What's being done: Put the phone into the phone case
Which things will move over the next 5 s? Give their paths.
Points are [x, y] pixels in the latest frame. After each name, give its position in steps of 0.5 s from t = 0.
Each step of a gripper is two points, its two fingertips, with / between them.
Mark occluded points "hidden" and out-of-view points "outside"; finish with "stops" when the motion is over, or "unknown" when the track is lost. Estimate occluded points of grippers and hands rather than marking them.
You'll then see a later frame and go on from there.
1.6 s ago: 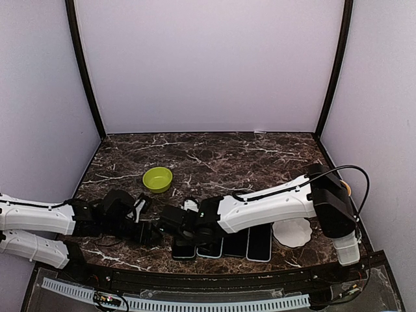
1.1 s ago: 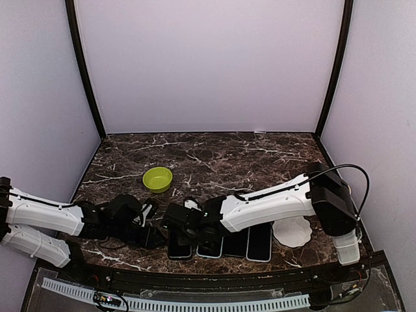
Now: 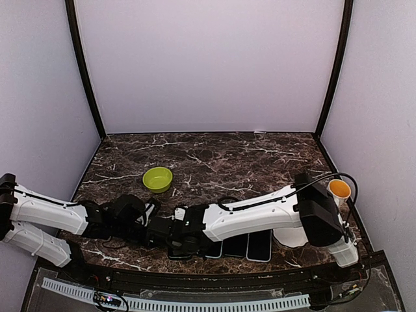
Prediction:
black phone: [180, 240] hidden hidden hidden hidden hidden hidden [168, 209] [167, 213] [171, 215] [177, 212]
dark phone case: [180, 240] hidden hidden hidden hidden hidden hidden [168, 209] [167, 213] [171, 215] [177, 212]
robot's left gripper: [160, 239]/[165, 240] [149, 234]/[154, 235] [147, 236]/[152, 237] [146, 233]/[151, 234] [145, 233]/[151, 234] [146, 230]/[153, 232] [155, 209]/[167, 212] [159, 194]/[164, 195] [162, 198]/[163, 199] [163, 210]/[164, 212] [176, 206]/[177, 208]
robot's right gripper: [187, 240]/[189, 239] [166, 249]/[167, 249] [174, 254]/[175, 254] [165, 240]/[196, 237] [168, 242]/[193, 240] [169, 242]/[192, 239] [169, 222]/[194, 216] [157, 215]/[185, 206] [156, 220]/[183, 209] [169, 220]/[197, 201] [180, 171]/[209, 156]

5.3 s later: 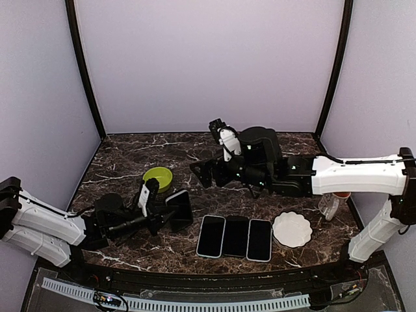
black phone: [179, 211] [181, 216] [182, 221] [182, 221] [183, 221] [184, 223] [185, 224] [185, 224] [189, 213] [195, 203] [199, 203]
dark phone case: [179, 211] [181, 216] [182, 221] [182, 221] [183, 221] [184, 223] [185, 224] [185, 224] [189, 213] [195, 203] [199, 203]
robot's left gripper: [176, 205]/[178, 207] [178, 213]/[179, 216] [181, 216]/[182, 218] [180, 212]/[183, 217] [182, 209]/[184, 213] [182, 214]/[184, 217] [183, 214]/[183, 217] [184, 217]/[184, 219] [182, 205]/[185, 222] [190, 205]/[190, 209] [191, 212]/[191, 214]
robot's right gripper: [190, 167]/[215, 154] [196, 182]/[219, 169] [176, 200]/[197, 180] [174, 198]/[196, 178] [173, 197]/[196, 177] [193, 208]/[205, 183] [193, 223]/[194, 215] [190, 224]/[190, 218] [193, 218]/[193, 215] [203, 198]/[203, 194] [201, 197]/[202, 177]

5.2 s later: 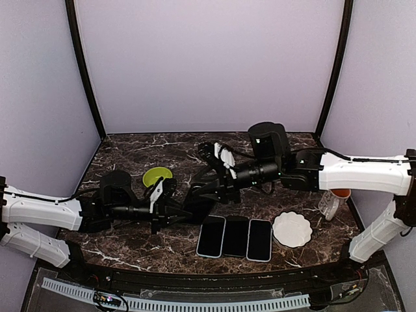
black phone: [200, 203] [199, 200] [198, 197] [198, 199] [197, 196] [194, 191] [192, 206] [182, 226] [184, 227] [186, 229] [187, 230]
dark phone case: [200, 203] [199, 200] [198, 197] [198, 199] [197, 196] [194, 191] [192, 206] [182, 226] [184, 227] [186, 229] [187, 230]
robot's left gripper: [190, 212]/[191, 214] [191, 213]/[191, 216] [192, 207]/[192, 210] [192, 209]/[192, 212] [190, 203]/[190, 206] [189, 194]/[191, 202] [147, 189]/[167, 194] [143, 199]/[161, 202] [151, 219]/[164, 222] [155, 226]/[167, 229] [158, 228]/[170, 231]
robot's right gripper: [193, 195]/[194, 180] [194, 199]/[194, 194] [208, 199]/[208, 182] [209, 187]/[209, 183] [208, 195]/[209, 184] [199, 189]/[199, 188] [196, 209]/[198, 209] [185, 224]/[187, 224] [184, 224]/[192, 226] [184, 228]/[198, 227] [195, 222]/[209, 220]

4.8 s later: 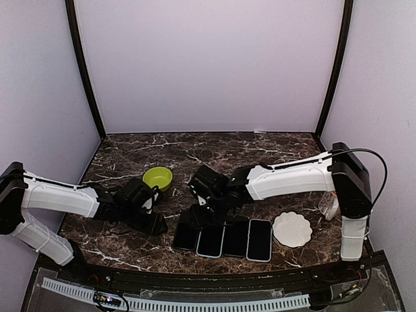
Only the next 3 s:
robot's left gripper: [155, 227]/[167, 230] [157, 208]/[175, 214] [119, 154]/[143, 154] [93, 152]/[115, 150] [88, 160]/[110, 159] [92, 171]/[114, 171] [92, 166]/[114, 166]
robot's right gripper: [190, 227]/[203, 225] [220, 181]/[246, 179] [306, 129]/[327, 135] [325, 145]/[346, 150] [337, 155]/[358, 161] [326, 163]/[347, 166] [319, 158]/[340, 158]

